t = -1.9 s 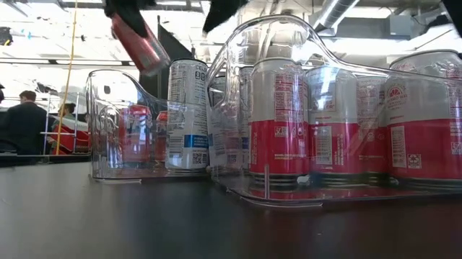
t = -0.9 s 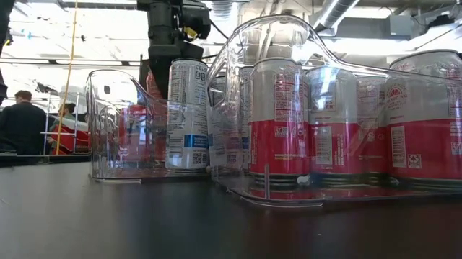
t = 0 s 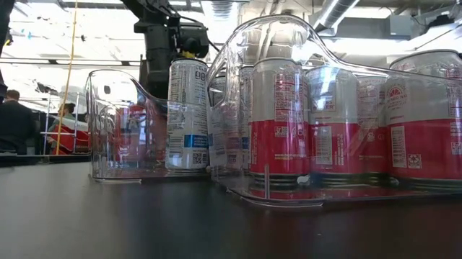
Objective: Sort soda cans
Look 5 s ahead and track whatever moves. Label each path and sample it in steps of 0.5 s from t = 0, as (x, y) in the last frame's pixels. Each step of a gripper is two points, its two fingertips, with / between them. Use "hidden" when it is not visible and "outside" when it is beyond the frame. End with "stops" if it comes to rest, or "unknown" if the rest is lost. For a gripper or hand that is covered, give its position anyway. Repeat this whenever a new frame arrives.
left gripper: (163, 128)/(156, 124) (166, 128)/(156, 123) (170, 127)/(157, 123) (173, 119)/(160, 115) (171, 87)/(161, 84) (149, 58)/(144, 58) (123, 73)/(115, 73) (111, 90)/(103, 89) (99, 106)/(91, 105) (91, 121)/(82, 119) (96, 127)/(86, 125)
right gripper: outside outside outside outside outside outside outside outside outside (415, 34)/(425, 29) (393, 44)/(402, 42)

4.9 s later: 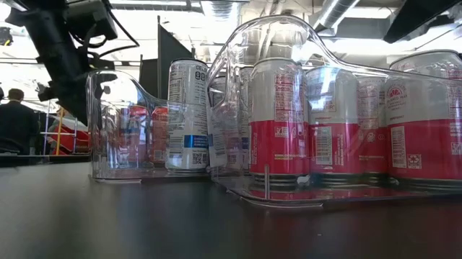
clear bin of pink and silver cans: (338, 124) (338, 124) (338, 124) (322, 123) (291, 121) (248, 121) (242, 121) (235, 121) stops
left gripper: (97, 128)/(87, 126) (94, 124)/(84, 121) (104, 103)/(95, 102) (108, 94)/(99, 94) (107, 93)/(98, 93) (109, 94)/(100, 94) (111, 98)/(100, 98) (113, 102)/(101, 101) (112, 109)/(99, 108) (110, 119)/(95, 117) (107, 122)/(94, 121)
right gripper: (385, 42)/(393, 40) (427, 52)/(437, 50) (438, 58)/(450, 58) (437, 84)/(449, 80) (426, 112)/(437, 102) (406, 96)/(419, 94) (396, 88)/(409, 88) (386, 81)/(398, 83) (382, 77)/(393, 79) stops

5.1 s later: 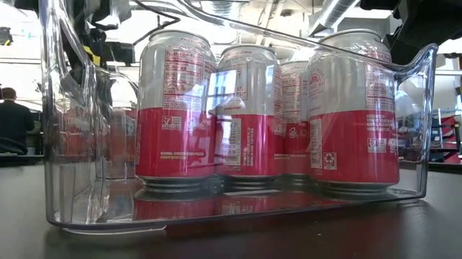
left gripper: (107, 122)/(94, 121) (113, 112)/(100, 112) (119, 106)/(107, 106) (125, 119)/(112, 119) (127, 134)/(114, 133) (129, 135)/(116, 134) (131, 135)/(118, 134) (133, 135)/(120, 134) (135, 135)/(122, 134) (137, 135)/(124, 134) (139, 135)/(126, 134)

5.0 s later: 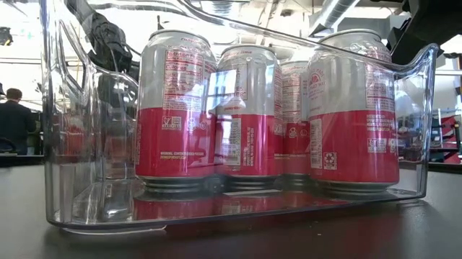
left gripper: (139, 135)/(126, 134) (135, 114)/(123, 113) (144, 88)/(134, 86) (158, 74)/(149, 73) (167, 71)/(157, 70) (172, 69)/(162, 69) (172, 69)/(162, 69) (172, 69)/(162, 69) (169, 69)/(160, 69) (160, 74)/(150, 74) (136, 91)/(126, 90)
right gripper: (380, 75)/(390, 78) (378, 73)/(390, 75) (358, 64)/(370, 66) (345, 59)/(356, 62) (344, 59)/(356, 62) (344, 59)/(355, 62) (344, 59)/(355, 62) (344, 59)/(355, 62) (344, 59)/(355, 62) (343, 59)/(354, 62) (339, 59)/(351, 62)

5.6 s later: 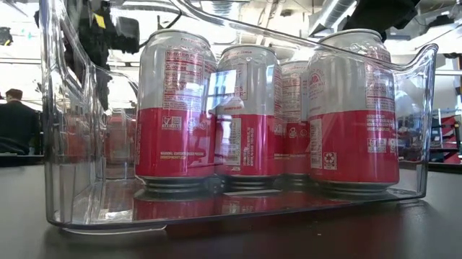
clear bin of white and blue cans: (186, 128) (179, 128) (166, 128) (143, 128) (139, 128) stops
left gripper: (107, 112)/(97, 109) (100, 125)/(90, 122) (93, 134)/(83, 131) (87, 137)/(77, 134) (85, 130)/(74, 128) (87, 106)/(74, 104) (87, 72)/(68, 70) (75, 60)/(43, 58) (69, 93)/(45, 88) (63, 125)/(46, 119) (56, 157)/(48, 150)
right gripper: (335, 59)/(346, 62) (334, 59)/(346, 62) (333, 59)/(344, 62) (331, 59)/(342, 62) (319, 60)/(330, 63) (297, 63)/(308, 66) (263, 66)/(275, 69) (235, 65)/(247, 68) (224, 73)/(236, 76) (213, 82)/(225, 85) (202, 90)/(214, 94)

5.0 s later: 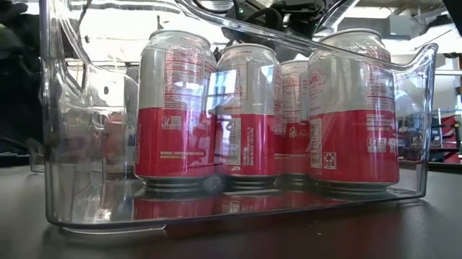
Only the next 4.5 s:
clear bin of white and blue cans: (137, 129) (133, 130) (127, 131) (118, 132) (112, 132) stops
left gripper: (56, 157)/(48, 150) (60, 161)/(52, 155) (63, 162)/(56, 156) (64, 157)/(56, 152) (68, 144)/(58, 140) (74, 119)/(61, 117) (91, 93)/(76, 92) (95, 99)/(81, 97) (100, 105)/(85, 103) (105, 112)/(90, 111)
right gripper: (202, 90)/(214, 94) (198, 90)/(210, 94) (194, 90)/(206, 94) (188, 92)/(199, 95) stops

